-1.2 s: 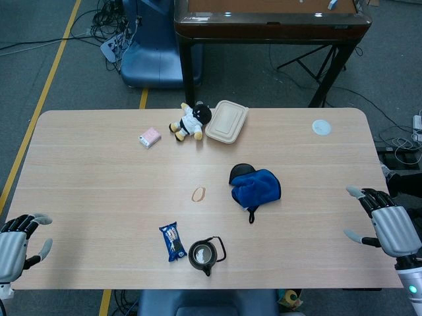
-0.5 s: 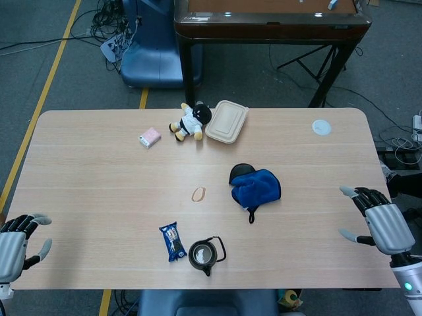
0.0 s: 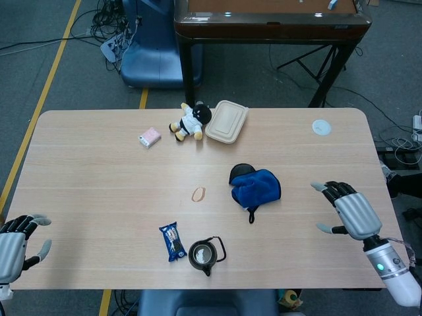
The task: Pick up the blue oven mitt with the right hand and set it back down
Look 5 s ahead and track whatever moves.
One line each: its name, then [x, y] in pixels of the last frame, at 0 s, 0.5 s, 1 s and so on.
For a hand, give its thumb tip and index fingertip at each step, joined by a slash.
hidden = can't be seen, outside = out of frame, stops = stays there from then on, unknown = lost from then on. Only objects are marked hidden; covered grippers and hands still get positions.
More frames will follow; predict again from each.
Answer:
blue oven mitt: [255, 188] [255, 188] [255, 188] [254, 188] [248, 186] [221, 182] [201, 188] [194, 201] [200, 197] [203, 192] [195, 200]
left robot hand: [49, 240]/[51, 221] [49, 241]/[50, 222] [45, 242]/[45, 223] [40, 243]/[40, 224] [36, 244]/[36, 225] [33, 245]/[32, 226] [30, 246]/[28, 228] stops
right robot hand: [317, 225]/[311, 184] [285, 214]/[274, 177] [267, 205]/[255, 171] [258, 200]/[248, 172] [247, 190]/[241, 173] [220, 181]/[215, 169] [200, 187]/[194, 175] [191, 199]/[184, 188] [199, 194]/[192, 183] [200, 193]/[193, 182] [192, 202]/[184, 191]

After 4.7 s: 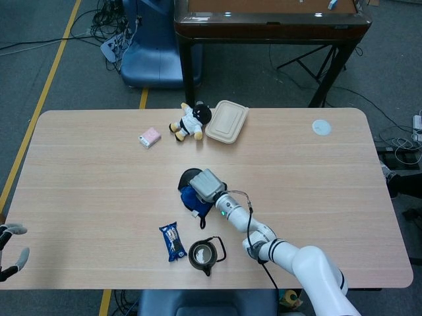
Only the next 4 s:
blue oven mitt: [201, 192] [191, 205] [204, 195] [200, 197] [213, 187] [226, 177] [243, 179] [247, 180] [247, 180]
left robot hand: [28, 248]/[27, 230] [28, 249]/[27, 230] [28, 248]/[27, 230] [28, 248]/[26, 230] [27, 249]/[26, 231] [27, 250]/[26, 231] [30, 248]/[29, 229] [33, 246]/[32, 228] [37, 243]/[37, 225]
right robot hand: [197, 196]/[190, 184] [189, 207]/[181, 196] [203, 192]/[196, 181] [197, 198]/[189, 187] [210, 186]/[202, 175] [224, 174]/[217, 161] [245, 181]/[233, 151] [277, 181]/[267, 142] [320, 197]/[318, 154]

